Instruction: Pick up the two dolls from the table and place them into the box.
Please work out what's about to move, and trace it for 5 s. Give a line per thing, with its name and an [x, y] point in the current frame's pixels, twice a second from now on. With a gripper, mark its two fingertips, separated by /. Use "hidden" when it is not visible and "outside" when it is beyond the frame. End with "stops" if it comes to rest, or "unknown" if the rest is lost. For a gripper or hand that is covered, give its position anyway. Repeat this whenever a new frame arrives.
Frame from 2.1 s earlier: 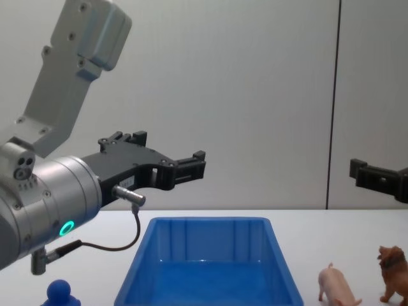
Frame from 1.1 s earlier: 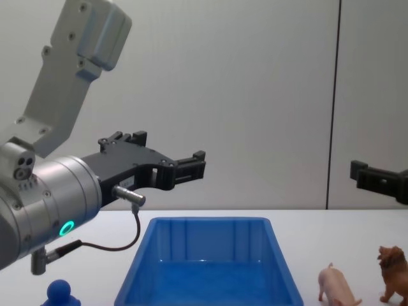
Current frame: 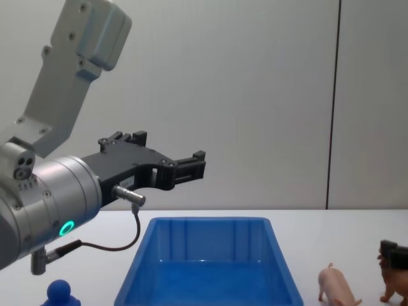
brown toy lion: [398, 276] [398, 276] [398, 276] [382, 244] [367, 212] [313, 201] [239, 221] [197, 293] stops
robot's right gripper: [384, 249]/outside [387, 275]/outside [392, 294]/outside outside [381, 228]/[396, 224] [313, 188]/[326, 183] [239, 212]/[257, 205] [222, 224]/[262, 204] [272, 221]/[317, 198] [312, 240]/[360, 219] [328, 286]/[376, 268]

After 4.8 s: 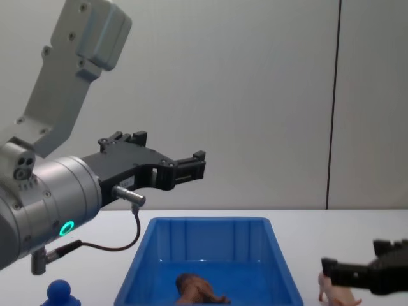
brown toy lion: [197, 293] [197, 293] [197, 293] [197, 293] [197, 293] [190, 293] [177, 294] [172, 294] stops
pink toy pig: [337, 288] [337, 288] [338, 285] [339, 261] [315, 210] [256, 242] [228, 280] stops
robot's left gripper: [141, 146]/[195, 164] [140, 146]/[195, 164] [140, 146]/[195, 164] [140, 146]/[195, 164] [141, 146]/[195, 164] [140, 146]/[195, 164] [140, 146]/[195, 164] [140, 146]/[195, 164] [140, 146]/[195, 164] [128, 150]/[183, 170] [76, 181]/[131, 202]
robot's right gripper: [325, 268]/[374, 248] outside/[370, 288] outside/[356, 298] [341, 283]/[359, 278] [317, 224]/[335, 217] [254, 199]/[273, 193] [217, 215]/[258, 200] [246, 209]/[291, 189] [288, 199]/[334, 182] [305, 196]/[352, 180] [310, 195]/[357, 179]

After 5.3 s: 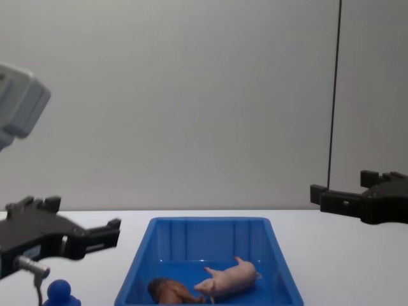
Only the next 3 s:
blue toy figure: [60, 300] [60, 300] [60, 300] [58, 295] [63, 262] [105, 211] [151, 194]
robot's left gripper: [57, 213]/[113, 233] [43, 261]/[98, 279] [36, 292]/outside outside [49, 277]/[73, 286] [95, 214]/[113, 223] [168, 199]/[191, 210]

